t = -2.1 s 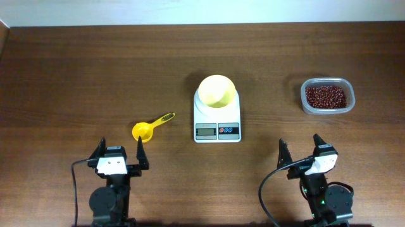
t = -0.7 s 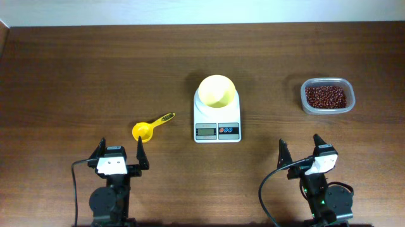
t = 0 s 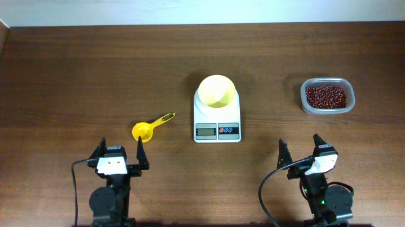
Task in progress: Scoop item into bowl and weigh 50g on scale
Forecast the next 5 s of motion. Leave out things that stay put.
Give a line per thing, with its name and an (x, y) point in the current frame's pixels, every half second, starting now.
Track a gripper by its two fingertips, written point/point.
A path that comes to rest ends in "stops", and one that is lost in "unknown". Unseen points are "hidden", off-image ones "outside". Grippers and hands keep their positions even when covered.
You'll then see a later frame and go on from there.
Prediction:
robot's left gripper: (105, 140)/(139, 138) (105, 140)/(139, 138) (98, 133)/(134, 131) (91, 115)/(129, 114) (108, 121)/(142, 121) (127, 116)/(158, 119) (110, 128)/(134, 103) (143, 155)/(148, 130) (144, 152)/(146, 136) (145, 144)/(145, 144) (139, 131)/(139, 131)

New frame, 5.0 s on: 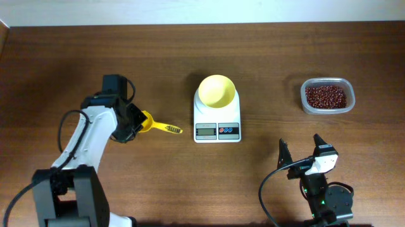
yellow measuring scoop: (154, 124) (156, 131) (160, 134) (165, 132) (170, 131) (162, 133) (157, 134) (157, 133) (156, 131) (153, 121) (151, 113)
robot's left gripper: (139, 131)/(139, 131) (147, 132)/(147, 132) (144, 133)/(145, 133) (142, 136)/(147, 134) (131, 137)/(158, 129) (124, 137)/(150, 124) (129, 140)/(154, 124) (141, 142)/(150, 133) (146, 136)/(146, 136) (138, 120)/(138, 120) (136, 117)/(136, 117)

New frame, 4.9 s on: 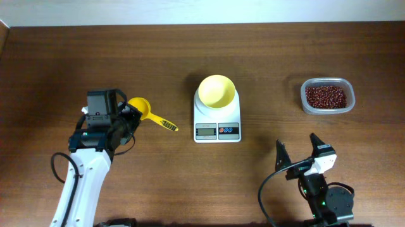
yellow measuring scoop: (149, 113) (158, 112) (167, 111) (179, 114) (194, 119) (206, 122) (206, 124) (206, 125) (221, 107) (250, 99) (267, 93)
robot's left gripper: (136, 117)/(136, 117) (136, 117)/(136, 117) (146, 118)/(146, 118) (178, 122)/(178, 122) (188, 127)/(188, 127) (194, 128)/(194, 128) (193, 130)/(193, 130) (190, 138)/(197, 124) (180, 122)/(195, 107) (173, 114)/(185, 105) (189, 105)/(189, 105)
robot's right gripper: (279, 140)/(311, 134) (276, 140)/(304, 131) (240, 123)/(251, 119) (202, 134)/(212, 128) (206, 129)/(210, 126) (206, 129)/(210, 127) (208, 128)/(208, 128) (208, 128)/(208, 128) (226, 111)/(226, 111) (261, 102)/(261, 102) (279, 96)/(279, 96)

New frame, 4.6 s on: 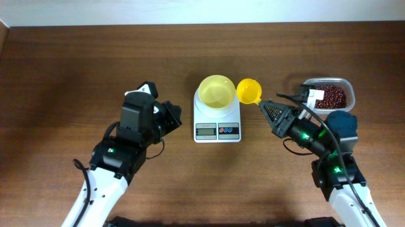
yellow measuring scoop: (256, 97) (269, 92) (279, 88) (281, 87) stops
robot's left gripper: (178, 109)/(180, 108) (193, 103)/(193, 103) (210, 103)/(210, 103) (220, 128)/(220, 128) (225, 128)/(225, 128) (225, 128)/(225, 128) (224, 131)/(224, 131) (220, 132)/(220, 132) (221, 124)/(221, 124) (227, 129)/(227, 129) (224, 127)/(224, 127)
robot's right gripper: (262, 102)/(262, 102) (282, 95)/(282, 95) (285, 93)/(286, 93) stops

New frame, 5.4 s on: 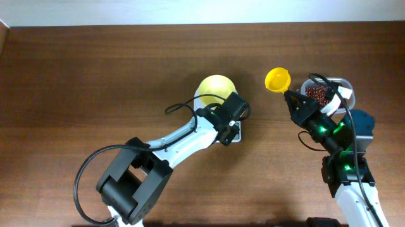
yellow measuring scoop: (283, 86) (283, 86) (282, 89) (278, 93) (258, 101) (253, 106) (254, 104) (256, 101) (286, 97) (330, 94) (331, 95)
robot's left gripper: (223, 128)/(223, 128) (223, 130)/(223, 130) (215, 102)/(215, 103) (151, 81)/(163, 83) (138, 88)/(170, 93) (120, 117)/(154, 128) (151, 113)/(168, 142) (146, 114)/(164, 144) stops
robot's right gripper: (287, 92)/(287, 92) (287, 92)/(287, 92) (286, 94)/(286, 94) (283, 96)/(283, 97) (264, 106)/(264, 106) (261, 110)/(261, 110) (262, 108)/(262, 108) (262, 108)/(262, 108) (283, 99)/(283, 99) (338, 102)/(338, 102) (325, 104)/(325, 104)

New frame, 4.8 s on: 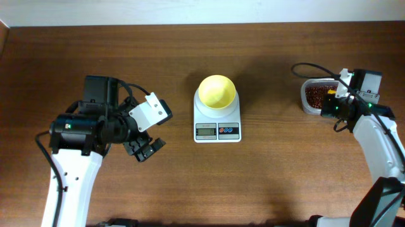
yellow measuring scoop: (331, 95) hidden (322, 101) (322, 102) (327, 104) (332, 104) (334, 103) (337, 101) (342, 98) (318, 92) (268, 95)
robot's right gripper: (331, 104)/(331, 104) (317, 103)/(317, 103) (322, 105)/(322, 105) (319, 107)/(319, 107) (331, 111)/(331, 111) (336, 111)/(337, 111) (337, 110)/(337, 110) (339, 110)/(339, 110) (347, 106)/(347, 106) (322, 99)/(322, 99) (275, 100)/(275, 100)

